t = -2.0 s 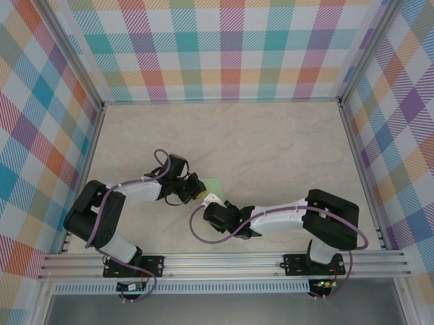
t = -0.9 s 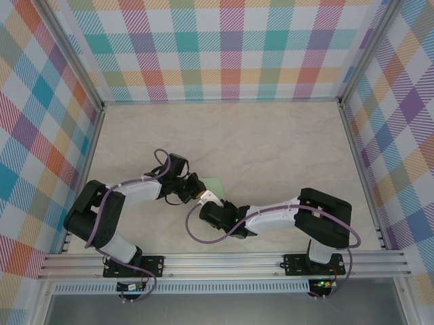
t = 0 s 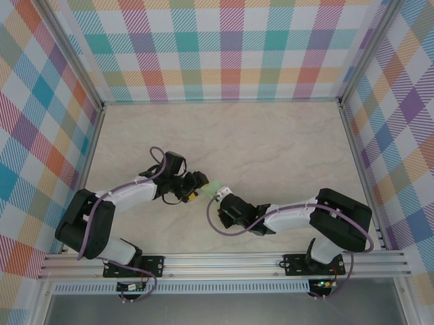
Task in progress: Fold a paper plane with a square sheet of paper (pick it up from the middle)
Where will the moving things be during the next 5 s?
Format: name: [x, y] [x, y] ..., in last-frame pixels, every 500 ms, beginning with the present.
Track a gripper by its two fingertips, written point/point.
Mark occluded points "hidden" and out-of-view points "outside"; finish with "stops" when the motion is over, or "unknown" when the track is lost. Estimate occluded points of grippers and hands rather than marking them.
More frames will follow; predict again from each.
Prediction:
robot's left gripper: [197, 193]/[207, 184] [202, 192]/[203, 191] [201, 193]/[201, 193] [200, 189]/[200, 189] [200, 189]/[200, 189] [200, 189]/[200, 189] [190, 193]/[198, 185] [184, 192]/[193, 185] [184, 195]/[193, 188] [186, 195]/[195, 188] [188, 194]/[199, 185]

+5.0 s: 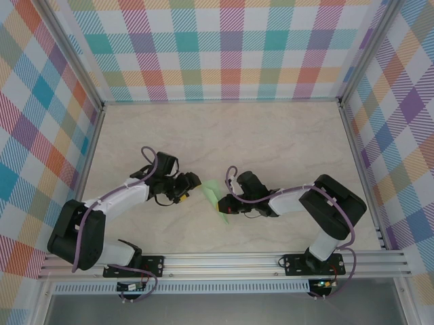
robot's left gripper: [188, 194]/[199, 185] [194, 192]/[202, 184] [196, 192]/[198, 190] [197, 191]/[197, 191] [198, 191]/[198, 191] [198, 189]/[198, 189] [198, 190]/[198, 190] [198, 188]/[198, 188] [197, 189]/[197, 189] [197, 189]/[197, 189] [190, 191]/[196, 185]

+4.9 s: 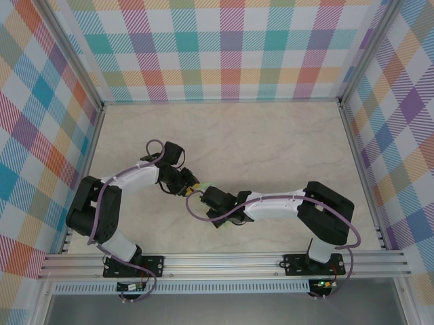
robot's left gripper: [193, 190]/[197, 186] [182, 188]/[190, 180] [182, 195]/[189, 190] [188, 193]/[199, 182] [196, 193]/[197, 191] [195, 193]/[195, 193] stops

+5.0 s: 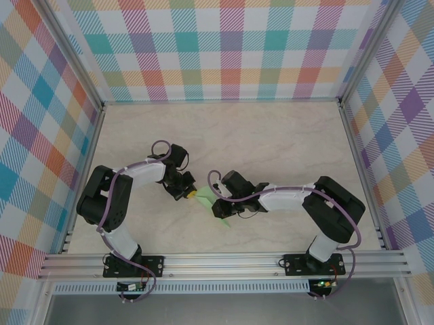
robot's left gripper: [193, 194]/[193, 194] [194, 195]/[194, 195] [194, 194]/[194, 194] [194, 194]/[194, 194] [193, 194]/[195, 193] [180, 186]/[190, 179] [183, 194]/[192, 188] [188, 194]/[196, 188] [196, 195]/[204, 190] [207, 195]/[214, 191] [209, 197]/[216, 192]

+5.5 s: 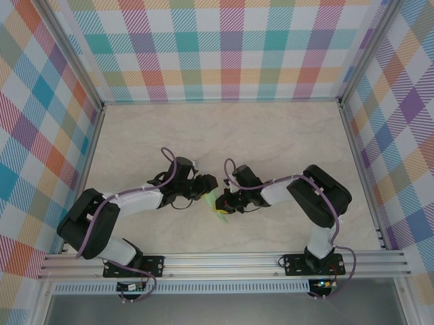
robot's right gripper: [214, 210]/[214, 210] [214, 210]/[214, 210] [214, 209]/[216, 210] [217, 211]/[219, 212] [219, 212]/[221, 213] [222, 215]/[225, 216] [218, 206]/[223, 208] [220, 213]/[221, 214] [223, 218]/[226, 219] [225, 220]/[227, 221] [228, 215]/[230, 216]

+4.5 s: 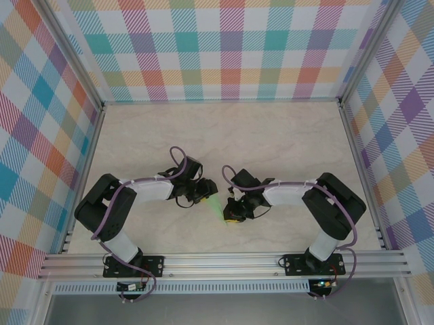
robot's left gripper: [207, 196]/[215, 192] [207, 196]/[215, 192] [207, 196]/[215, 192] [207, 196]/[215, 192] [207, 196]/[215, 192] [207, 196]/[215, 192] [207, 196]/[215, 192] [205, 192]/[215, 188] [205, 193]/[213, 189] [205, 194]/[214, 191] [198, 190]/[206, 185]
robot's right gripper: [225, 220]/[227, 221] [228, 216]/[230, 216] [211, 208]/[213, 209] [215, 217]/[216, 218] [222, 225]/[224, 226] [220, 213]/[222, 214] [214, 208]/[215, 209] [216, 212]/[217, 213] stops

